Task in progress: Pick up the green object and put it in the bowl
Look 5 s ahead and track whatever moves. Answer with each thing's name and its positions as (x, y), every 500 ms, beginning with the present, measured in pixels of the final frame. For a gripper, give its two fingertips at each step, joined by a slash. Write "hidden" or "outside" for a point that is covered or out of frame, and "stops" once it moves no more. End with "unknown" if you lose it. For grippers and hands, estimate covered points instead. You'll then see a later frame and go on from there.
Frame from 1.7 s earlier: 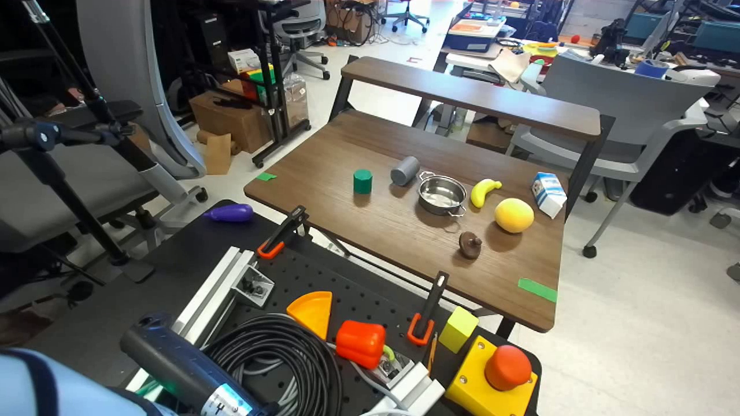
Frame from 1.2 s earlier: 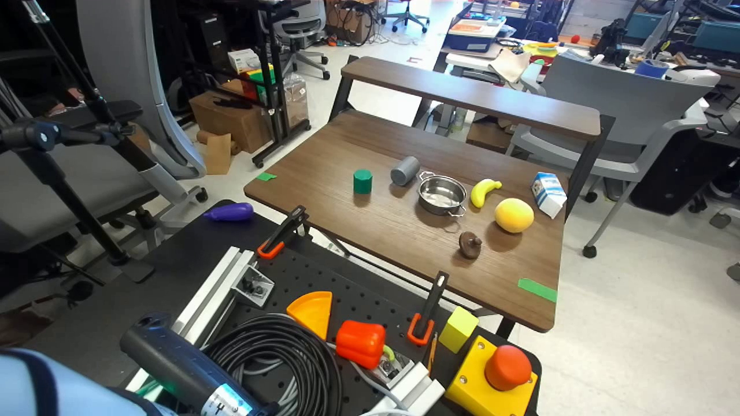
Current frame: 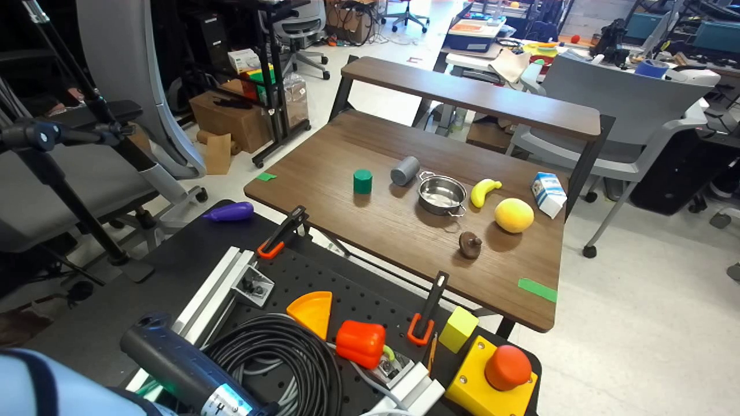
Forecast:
gripper: outside (324, 4)/(267, 7) (324, 68)/(278, 52) (348, 112)/(315, 87) (365, 147)/(339, 118) (358, 164)/(336, 136) (366, 177)/(347, 150) (366, 186)/(349, 161) (369, 190)/(352, 165) (367, 190)/(356, 176) (368, 185)/(360, 174)

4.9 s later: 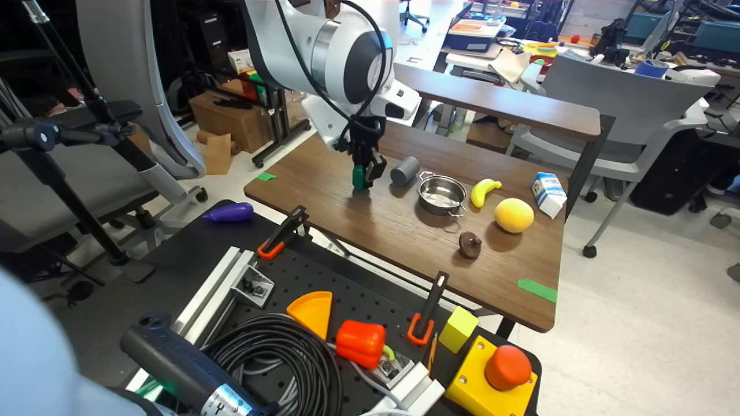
green cylinder: (362, 178) (388, 173) (443, 188) (452, 169) (436, 159) (439, 179) (439, 183) (439, 188) (439, 188) (450, 192) (469, 201)
small steel pot: (442, 195) (442, 195) (442, 195) (442, 195) (442, 195) (442, 195) (442, 195) (442, 195) (442, 193) (454, 195) (469, 202)
yellow toy banana: (483, 191) (483, 191) (483, 191) (483, 191) (483, 191) (483, 191) (483, 191) (483, 191) (483, 191) (494, 190) (509, 189)
gripper: (367, 186)/(359, 175) (394, 183)/(387, 171) (448, 200)/(443, 186) (457, 178)/(454, 164) (438, 169)/(435, 156) (441, 190)/(440, 177) (443, 190)/(441, 178) (442, 196)/(440, 184) (442, 201)/(440, 184) (446, 193)/(442, 166) (440, 170)/(436, 140)

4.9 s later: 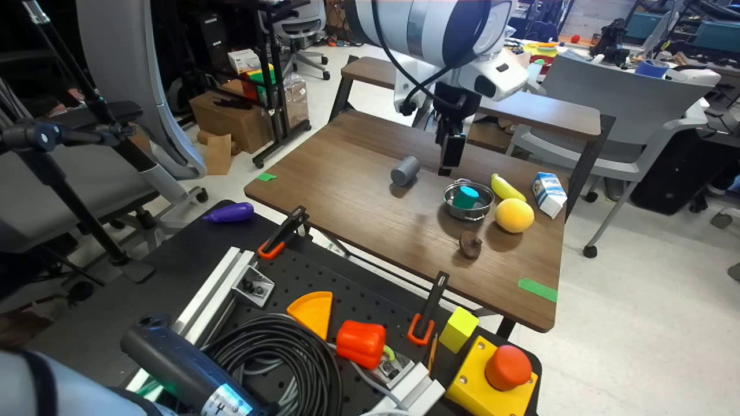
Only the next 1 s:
green cylinder: (465, 199) (479, 206) (479, 206)
gripper: (443, 174)/(440, 145) (432, 170)/(429, 139) (424, 170)/(421, 139)

